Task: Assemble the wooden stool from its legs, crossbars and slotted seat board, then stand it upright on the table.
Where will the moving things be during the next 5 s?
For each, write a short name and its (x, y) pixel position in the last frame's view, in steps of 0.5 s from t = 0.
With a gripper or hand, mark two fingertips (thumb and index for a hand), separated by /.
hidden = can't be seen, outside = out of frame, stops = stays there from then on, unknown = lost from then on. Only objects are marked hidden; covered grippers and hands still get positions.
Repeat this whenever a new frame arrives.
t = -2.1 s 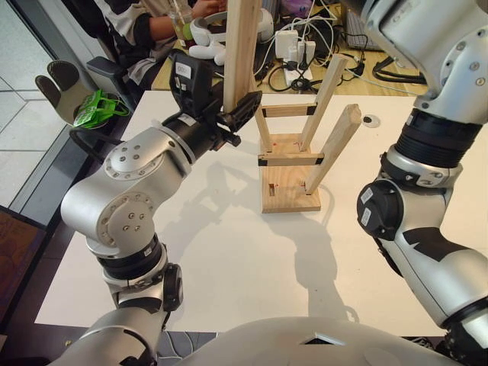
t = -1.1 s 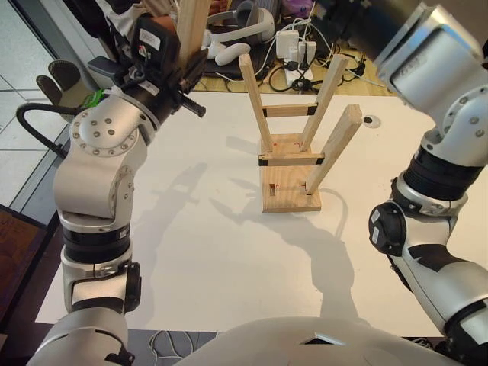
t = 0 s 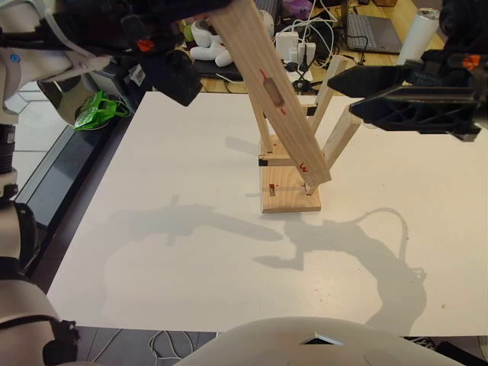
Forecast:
wooden stool leg: (267, 84) (292, 90) (310, 96) (315, 99) (317, 96) (321, 92) (338, 86) (350, 97) (343, 125) (332, 151) (321, 178)
left gripper: (246, 0)/(252, 0) (287, 2)/(298, 0) (316, 5)/(333, 0) (308, 5)/(324, 0) (259, 30)/(266, 10) (197, 37)/(203, 9) (230, 44)/(242, 29) (307, 68)/(322, 72) (332, 87)/(345, 101) (343, 109)/(355, 123) (354, 132)/(365, 144)
right gripper: (349, 108)/(327, 82) (332, 152)/(320, 118) (318, 180)/(314, 150) (312, 179)/(308, 166) (313, 176)/(309, 164) (314, 167)/(311, 157) (307, 155)/(306, 144) (304, 180)/(302, 167) (309, 217)/(304, 203) (311, 232)/(306, 217) (314, 246)/(309, 232)

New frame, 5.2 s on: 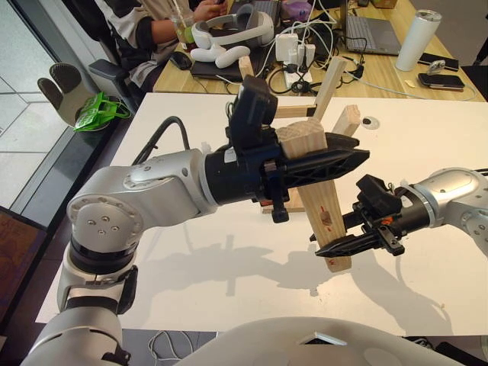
wooden stool leg: (316, 190) (310, 184) (291, 175) (249, 162) (208, 149) (190, 156) (210, 163) (224, 163) (229, 167) (230, 169) (233, 171)
wooden stool frame with slotted seat: (297, 143) (297, 143) (297, 143) (297, 143) (297, 143) (297, 143) (296, 144) (294, 144) (292, 147) (289, 152) (288, 157)
left gripper: (359, 142)/(370, 154) (352, 138)/(363, 150) (322, 131)/(334, 140) (255, 119)/(273, 124) (188, 108)/(211, 107) (151, 120)/(175, 115) (168, 132)/(189, 125) (186, 132)/(206, 124) (195, 135)/(215, 128) (199, 136)/(221, 130) (206, 136)/(230, 132)
right gripper: (315, 253)/(310, 239) (311, 244)/(306, 229) (323, 217)/(322, 205) (360, 163)/(369, 160) (396, 110)/(415, 115) (392, 106)/(413, 117) (345, 149)/(356, 148) (334, 153)/(341, 145) (337, 148)/(344, 139) (340, 145)/(346, 134) (344, 135)/(350, 124)

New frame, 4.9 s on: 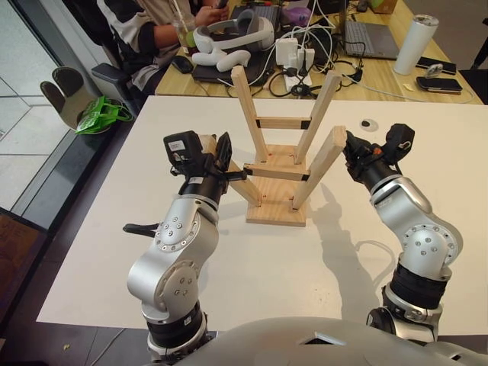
wooden stool leg: (230, 171) (241, 169) (253, 168) (259, 167) (259, 167) (259, 167) (259, 167) (259, 167) (258, 165) stops
wooden stool frame with slotted seat: (287, 156) (295, 158) (303, 159) (308, 160) stops
left gripper: (203, 136)/(226, 132) (219, 135)/(242, 132) (236, 134)/(257, 131) (246, 133)/(266, 131) (246, 133)/(265, 131) (246, 133)/(266, 132) (246, 133)/(266, 132) (246, 133)/(267, 132) (245, 142)/(266, 142) stops
right gripper: (342, 143)/(348, 130) (350, 104)/(360, 100) (358, 65)/(373, 69) (359, 43)/(377, 51) (410, 9)/(438, 10) (371, 138)/(378, 121) (356, 173)/(359, 148) (354, 172)/(358, 143) (351, 169)/(355, 146) stops

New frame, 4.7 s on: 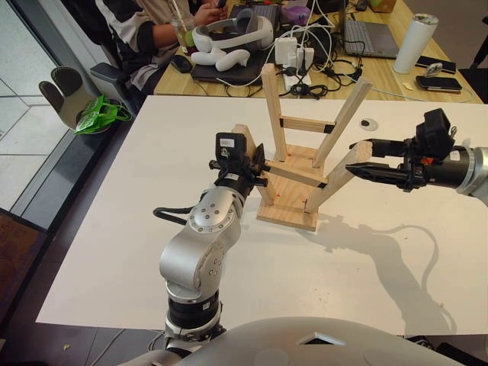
wooden stool leg: (255, 164) (257, 163) (251, 162) (242, 153) (243, 146) (242, 151) (235, 157) (234, 156) (233, 155) (232, 155) (236, 154)
wooden stool frame with slotted seat: (306, 158) (308, 158) (300, 156) (295, 151) (297, 143) (295, 146) (290, 149) (288, 147) (287, 146) stops
left gripper: (241, 143)/(262, 143) (245, 142)/(267, 143) (236, 140)/(257, 140) (194, 86)/(213, 78) (196, 88)/(216, 80) (217, 101)/(237, 98) (261, 145)/(282, 152) (266, 131)/(289, 136) (272, 117)/(296, 120) (258, 117)/(280, 117) (254, 111)/(276, 110)
right gripper: (345, 167)/(349, 146) (352, 168)/(355, 147) (337, 165)/(341, 145) (333, 165)/(337, 144) (328, 148)/(334, 130) (326, 153)/(332, 134) (321, 159)/(326, 137) (320, 158)/(324, 136) (319, 157)/(323, 135) (317, 157)/(321, 135) (320, 152)/(328, 128)

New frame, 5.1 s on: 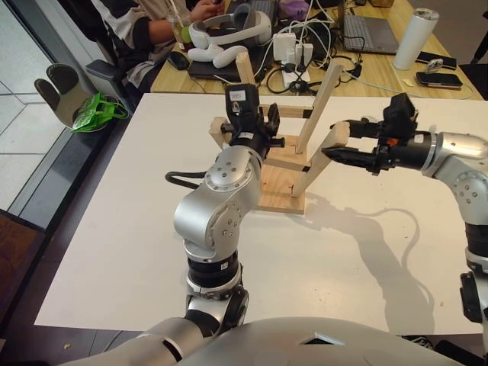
wooden stool leg: (237, 154) (246, 156) (256, 158) (272, 161) (276, 165) (278, 166) (271, 163) (267, 166) (268, 173) (269, 180) (290, 177)
wooden stool frame with slotted seat: (289, 142) (293, 142) (298, 142) (304, 142) (304, 144) (303, 144) (303, 142) (302, 145) (301, 149) (299, 154) (298, 148)
left gripper: (252, 105)/(274, 104) (225, 109)/(246, 108) (202, 113)/(223, 110) (200, 111)/(221, 109) (196, 109)/(217, 106) (191, 106)/(213, 102) (178, 100)/(200, 97) (184, 110)/(208, 109) (204, 130)/(231, 132) (225, 149)/(254, 156) (174, 104)/(200, 104)
right gripper: (321, 150)/(330, 127) (308, 157)/(319, 139) (293, 154)/(307, 140) (276, 120)/(296, 109) (279, 142)/(298, 130) (287, 145)/(307, 136) outside outside outside (363, 149)/(352, 130) (333, 136)/(342, 110)

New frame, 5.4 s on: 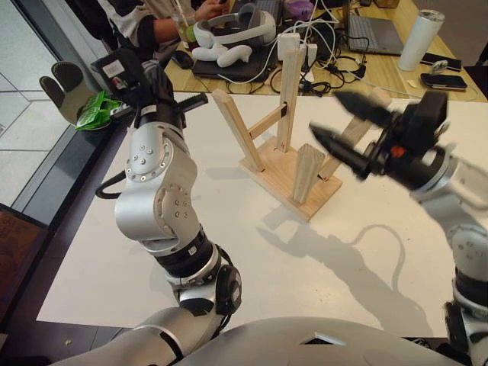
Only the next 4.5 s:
wooden stool leg: (307, 174) (313, 166) (325, 154) (344, 145) (366, 147) (379, 144) (381, 144) (383, 142) (384, 132) (380, 123)
wooden stool frame with slotted seat: (297, 143) (301, 140) (303, 138) (315, 140) (338, 145) (342, 144) (342, 144) (344, 139) (349, 123) (349, 110)
left gripper: (133, 67)/(156, 63) (141, 85)/(162, 80) (142, 84)/(163, 79) (143, 84)/(165, 80) (159, 106)/(179, 102) (187, 148)/(203, 145) (197, 164)/(213, 162) (201, 165)/(217, 162) stops
right gripper: (310, 125)/(334, 93) (299, 145)/(323, 129) (312, 127)/(330, 131) (343, 125)/(351, 141) (384, 118)/(397, 140) (388, 123)/(410, 122) (344, 169)/(356, 128) (338, 161)/(354, 124) (328, 130)/(358, 106) (335, 101)/(369, 95)
hand on the left: (217, 1)/(228, 5) (216, 1)/(227, 6) (215, 4)/(226, 10) (215, 8)/(225, 14) (196, 8)/(202, 9) (150, 36)/(147, 37) (124, 85)/(114, 93) outside outside (194, 17)/(202, 21)
hand on the right: (222, 0)/(227, 8) (221, 0)/(226, 8) (219, 2)/(226, 9) (218, 3)/(227, 10) (220, 2)/(227, 10) outside (158, 36)/(167, 43) (169, 44)/(176, 50) outside (195, 12)/(203, 18)

